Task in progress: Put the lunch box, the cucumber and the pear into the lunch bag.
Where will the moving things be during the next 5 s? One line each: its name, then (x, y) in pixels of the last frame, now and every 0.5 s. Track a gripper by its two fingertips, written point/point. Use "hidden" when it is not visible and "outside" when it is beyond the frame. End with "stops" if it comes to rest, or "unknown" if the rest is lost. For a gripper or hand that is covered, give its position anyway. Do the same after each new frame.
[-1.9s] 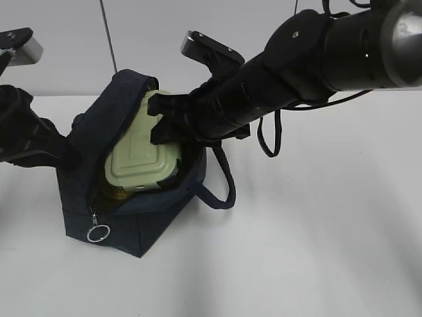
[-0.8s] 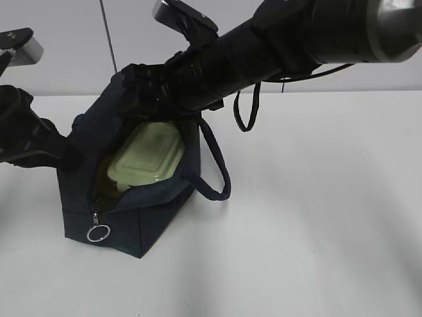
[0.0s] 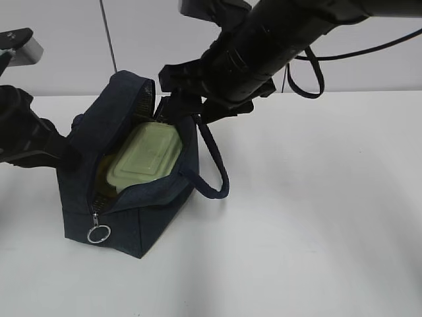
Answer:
green lunch box: (145, 162) (145, 162) (145, 163) (156, 165) (175, 169) (182, 170) stops
navy lunch bag: (127, 166) (127, 166) (127, 166) (139, 161) (157, 162) (166, 165) stops
robot's left gripper: (77, 164)/(77, 164) (77, 164)/(77, 164) (77, 164)/(77, 164) (84, 164)/(84, 164) (98, 152)/(98, 152) (102, 159)/(113, 161) (86, 131)/(103, 134) (53, 127)/(71, 132) (22, 146)/(39, 152) (8, 167)/(22, 177) outside/(11, 170)
robot's right gripper: (168, 119)/(199, 118) (171, 143)/(200, 142) (180, 139)/(185, 139) (203, 134)/(203, 134) (229, 136)/(229, 136) (221, 132)/(241, 129) (223, 107)/(249, 103) (242, 118)/(269, 110) (258, 154)/(284, 143) (231, 183)/(256, 168) (233, 181)/(253, 169)

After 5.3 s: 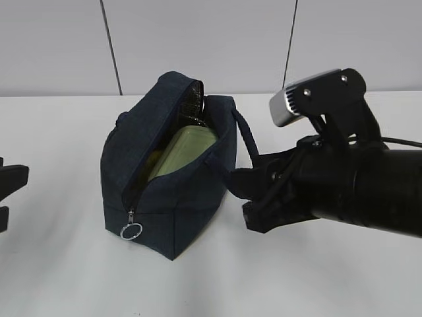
robot's left gripper: (6, 170)/(22, 175) (6, 161)/(22, 166) (4, 174)/(21, 180) stops
robot's right gripper: (233, 182)/(253, 170) (190, 247)/(207, 227) (135, 267)/(151, 245) (126, 267)/(150, 238) (124, 260)/(151, 233) (116, 254)/(144, 228) (114, 255)/(141, 230) (113, 254)/(141, 229) (112, 250)/(140, 226) (108, 248)/(137, 225) (102, 251)/(131, 227)

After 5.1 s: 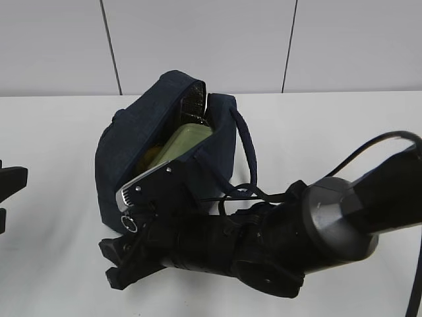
robot's left gripper: (5, 173)/(22, 178) (5, 173)/(22, 178) (5, 173)/(22, 178) (5, 173)/(22, 178) (5, 173)/(22, 178) (5, 174)/(22, 178) (6, 174)/(22, 178) (6, 174)/(21, 178) (5, 174)/(22, 178) (9, 183)/(26, 187) (23, 194)/(42, 198)
robot's right gripper: (104, 249)/(133, 226) (107, 252)/(136, 229) (116, 246)/(129, 235) (120, 240)/(132, 231) (124, 243)/(133, 237) (124, 237)/(130, 232) (127, 234)/(127, 233) (131, 232)/(131, 232) (129, 216)/(129, 216) (126, 194)/(126, 194) (127, 191)/(127, 191)

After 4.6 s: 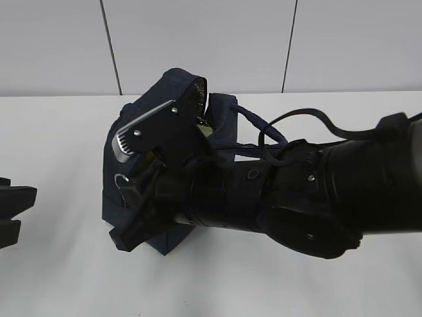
robot's left gripper: (13, 192)/(30, 197) (29, 199)/(47, 205) (57, 210)/(71, 221) (71, 193)/(83, 203) (64, 167)/(74, 170) (85, 164)/(93, 171) (101, 162)/(108, 171) (111, 165)/(118, 173) (116, 168)/(116, 169) stops
robot's right gripper: (126, 191)/(126, 191) (127, 190)/(127, 190) (130, 189)/(130, 189) (128, 178)/(128, 178) (131, 177)/(131, 177) (128, 169)/(128, 169) (129, 169)/(129, 169) (129, 169)/(129, 169) (129, 169)/(129, 169) (129, 169)/(129, 169) (131, 167)/(131, 167)

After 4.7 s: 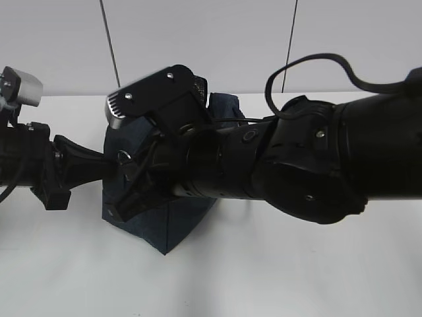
robot's left gripper: (116, 169)/(116, 169) (116, 169)/(116, 170) (116, 169)/(116, 170) (115, 172)/(116, 172) (114, 176)/(114, 176) (113, 179)/(113, 179) (113, 180)/(113, 181) (112, 183)/(112, 183) stops
robot's right gripper: (129, 169)/(129, 169) (131, 166)/(131, 166) (147, 132)/(147, 132) (159, 108)/(159, 108) (160, 97)/(160, 97) (184, 77)/(184, 77) (198, 64)/(198, 64) (217, 56)/(217, 56) (218, 59)/(218, 59) (233, 74)/(233, 74) (236, 92)/(236, 92)

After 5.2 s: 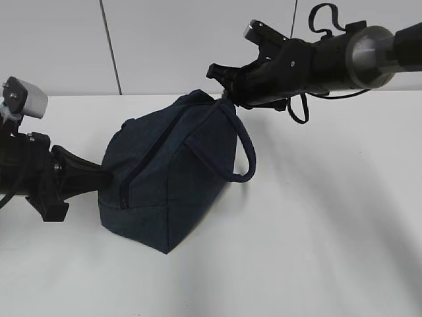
robot's left gripper: (111, 183)/(111, 184) (110, 183)/(111, 184) (103, 182)/(112, 192) (43, 148)/(59, 156) outside/(10, 169) outside outside outside stops
robot's right gripper: (235, 96)/(235, 96) (234, 99)/(237, 101) (230, 70)/(254, 77) (236, 72)/(260, 71) (264, 113)/(290, 110) (311, 150)/(341, 145) (385, 191)/(419, 181) outside outside outside outside

